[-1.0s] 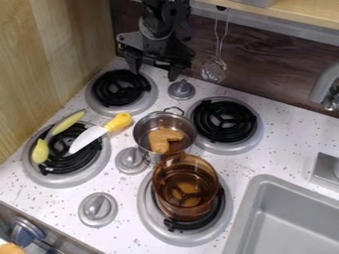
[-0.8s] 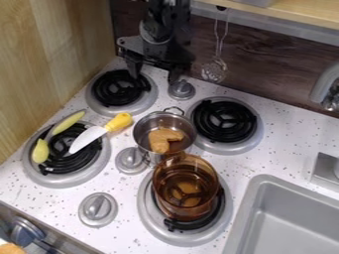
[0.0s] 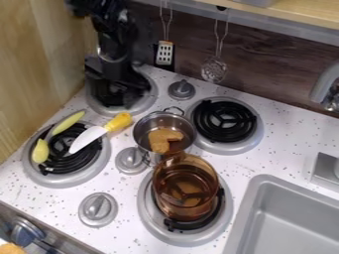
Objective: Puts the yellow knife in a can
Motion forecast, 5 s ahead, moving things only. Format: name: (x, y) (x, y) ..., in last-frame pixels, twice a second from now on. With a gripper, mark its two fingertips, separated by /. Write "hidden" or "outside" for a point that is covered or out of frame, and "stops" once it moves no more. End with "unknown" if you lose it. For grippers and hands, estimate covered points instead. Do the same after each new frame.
toy knife with yellow handle: (100, 131) (100, 131) (100, 131) (95, 133) (91, 135) (102, 108) (131, 113) (174, 133) (193, 170) (198, 174) (199, 184)
black robot gripper: (96, 97)/(128, 107) (92, 109)/(121, 122) (95, 121)/(121, 135) (98, 122)/(119, 134) (100, 123)/(117, 133) (101, 100)/(121, 107) (116, 104)/(139, 103) (142, 121)/(167, 114) (156, 161)/(179, 150) (162, 166)/(185, 153) (169, 175)/(193, 159)

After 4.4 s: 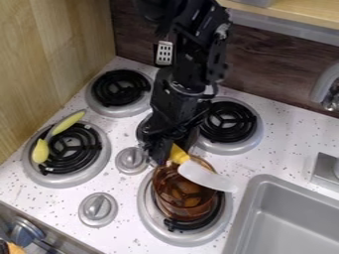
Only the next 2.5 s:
toy knife with yellow handle: (198, 172) (199, 182) (201, 192) (201, 196) stops
black robot gripper: (160, 164)/(184, 152) (168, 173)/(192, 157) (175, 182)/(199, 163) (176, 171)/(200, 152) (155, 143)/(185, 131) (123, 118)/(160, 119)

